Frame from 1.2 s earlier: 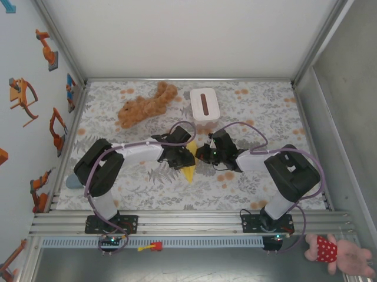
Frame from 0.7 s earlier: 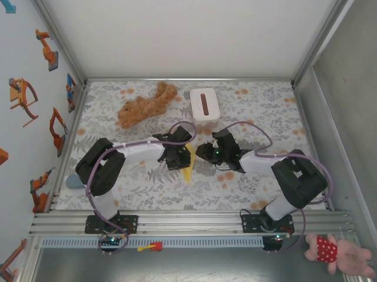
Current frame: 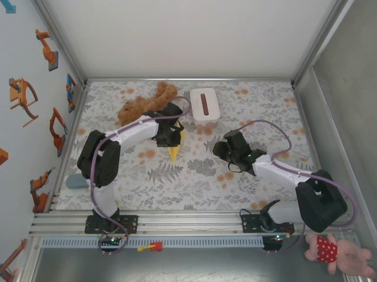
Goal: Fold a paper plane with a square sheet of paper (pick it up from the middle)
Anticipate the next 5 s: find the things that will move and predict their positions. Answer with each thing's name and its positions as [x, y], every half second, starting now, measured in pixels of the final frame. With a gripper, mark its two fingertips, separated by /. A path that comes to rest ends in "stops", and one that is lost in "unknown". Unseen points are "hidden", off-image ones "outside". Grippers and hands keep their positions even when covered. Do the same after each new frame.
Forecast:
yellow paper plane: [176, 138] [177, 140] [177, 142] [177, 138] [178, 128] stops
robot's left gripper: [173, 145]/[175, 145] [173, 148]/[177, 148] [174, 150]/[177, 150] [175, 148]/[175, 148] [177, 135]/[177, 135] [175, 135]/[179, 135] [174, 135]/[181, 135] [172, 127]/[181, 126] [127, 125]/[148, 120] [91, 146]/[111, 136] [95, 139]/[116, 133]
robot's right gripper: [216, 149]/[225, 152] [218, 149]/[226, 153] [218, 149]/[226, 153] [218, 149]/[226, 153] [222, 149]/[230, 153] [223, 150]/[231, 154] [223, 150]/[231, 154] [228, 150]/[236, 154] [253, 127]/[273, 135] [272, 137]/[293, 146] [267, 139]/[287, 145]

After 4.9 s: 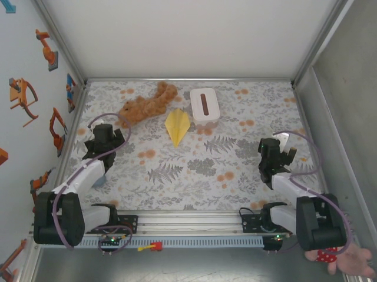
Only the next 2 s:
robot's left gripper: [94, 140]/[114, 134] [104, 135]/[124, 134] [103, 135]/[123, 133] [105, 132]/[124, 131] [105, 132]/[124, 131]
robot's right gripper: [270, 141]/[290, 148] [258, 134]/[278, 137] [255, 133]/[275, 136] stops

